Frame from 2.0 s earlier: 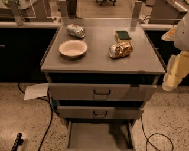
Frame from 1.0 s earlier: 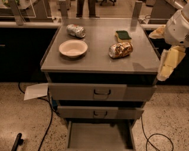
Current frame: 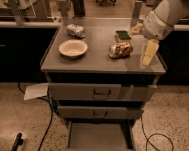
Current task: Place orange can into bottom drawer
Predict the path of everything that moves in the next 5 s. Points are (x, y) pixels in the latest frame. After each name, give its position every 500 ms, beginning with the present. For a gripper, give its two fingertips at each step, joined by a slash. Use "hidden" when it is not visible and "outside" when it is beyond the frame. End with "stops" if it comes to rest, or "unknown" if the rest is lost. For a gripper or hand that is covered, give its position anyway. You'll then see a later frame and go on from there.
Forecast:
orange can: (120, 50) (120, 50) (120, 50) (120, 50) (120, 50) (120, 50) (120, 50) (120, 51) (120, 53) stops
robot gripper with yellow fingers: (129, 33)/(143, 67) (125, 33)/(138, 65) (123, 33)/(135, 64) (122, 34)/(134, 64) (121, 35)/(133, 64) (118, 37)/(130, 64) (116, 38)/(128, 65) (115, 41)/(125, 64) (116, 46)/(121, 61) (116, 47)/(120, 61) (117, 47)/(121, 62)

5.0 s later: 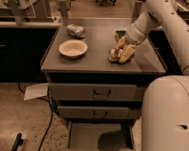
orange can: (121, 54) (124, 56) (129, 60) (132, 66) (132, 73) (132, 75) (132, 86) (134, 106) (133, 122) (133, 123) (134, 124)
robot gripper with yellow fingers: (117, 47)/(121, 62) (119, 49)/(122, 64) (126, 52)/(126, 68) (128, 58)/(126, 74) (128, 66)/(125, 81) (128, 68)/(125, 83) (129, 79)/(124, 92) (132, 99)/(126, 110) (131, 116)/(125, 125) (131, 117)/(125, 126) (132, 120)/(127, 126)

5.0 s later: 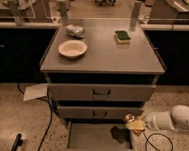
orange can: (134, 124) (130, 128) (126, 133) (126, 134) (128, 135) (127, 135) (126, 137) (124, 137) (123, 137) (123, 137) (122, 138)
robot gripper with yellow fingers: (132, 120)/(127, 126) (128, 124)/(124, 129) (124, 130)/(120, 133) (124, 130)/(120, 134) (126, 131)/(122, 134) (125, 132)/(122, 134) (123, 132)/(120, 135) (122, 133)/(119, 135) stops

